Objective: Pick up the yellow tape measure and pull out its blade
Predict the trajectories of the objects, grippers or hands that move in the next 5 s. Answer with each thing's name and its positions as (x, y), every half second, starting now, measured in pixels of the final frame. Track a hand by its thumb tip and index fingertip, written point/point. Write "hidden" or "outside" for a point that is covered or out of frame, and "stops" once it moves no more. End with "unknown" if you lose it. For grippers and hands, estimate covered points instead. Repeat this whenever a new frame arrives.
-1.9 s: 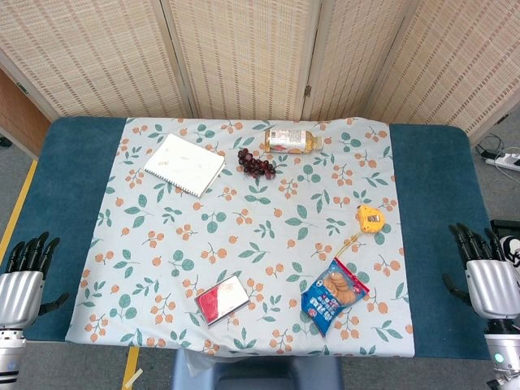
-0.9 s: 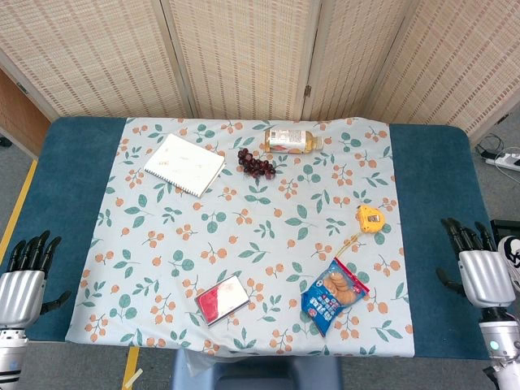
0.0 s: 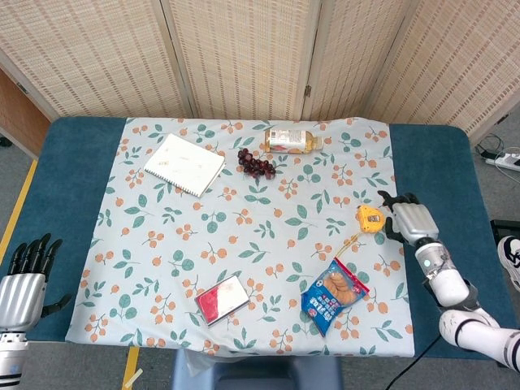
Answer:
yellow tape measure: (370, 219) (370, 219) (365, 223) (365, 223) (365, 223) (365, 228) (365, 235) (366, 237) (364, 235) stops
right robot hand: (388, 219)/(379, 192) (377, 212)/(369, 188) (358, 223)/(348, 201) (363, 232)/(358, 200) (367, 233)/(365, 199) (362, 229)/(359, 202) (358, 239)/(352, 208) (370, 245)/(363, 207) (370, 246)/(363, 206) (364, 245)/(358, 205) (364, 245)/(359, 208)

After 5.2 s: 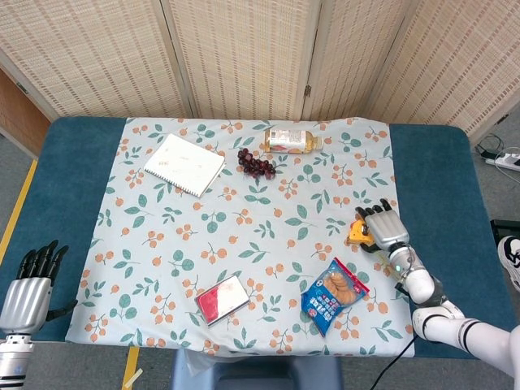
yellow tape measure: (362, 232) (361, 233) (347, 232) (301, 227) (261, 220) (239, 218) (234, 218) stops
left robot hand: (76, 301)/(67, 246) (79, 301)/(70, 247) (97, 285)/(89, 230) (144, 251)/(139, 193) (186, 237)/(189, 182) (215, 235)/(225, 185) (229, 237)/(243, 189) (230, 235)/(245, 188) (229, 235)/(242, 188) (225, 231)/(239, 192) (219, 217)/(233, 202)
right robot hand: (362, 245)/(357, 209) (361, 245)/(358, 217) (349, 245)/(342, 218) (302, 241)/(298, 213) (261, 234)/(259, 204) (240, 233)/(239, 203) (234, 232)/(234, 202) stops

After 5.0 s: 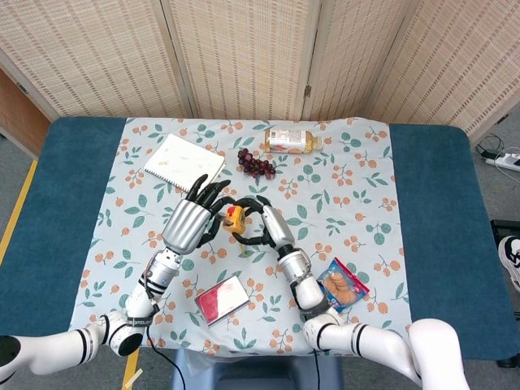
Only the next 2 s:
yellow tape measure: (235, 219) (235, 219) (243, 217) (271, 217) (310, 222)
left robot hand: (219, 217)/(233, 202) (219, 216)/(228, 213) (203, 210)/(211, 211) (170, 201)/(181, 200) (140, 191)/(151, 190)
right robot hand: (233, 233)/(234, 203) (235, 232)/(235, 203) (243, 230)/(243, 201) (271, 231)/(271, 201) (310, 235)/(311, 207)

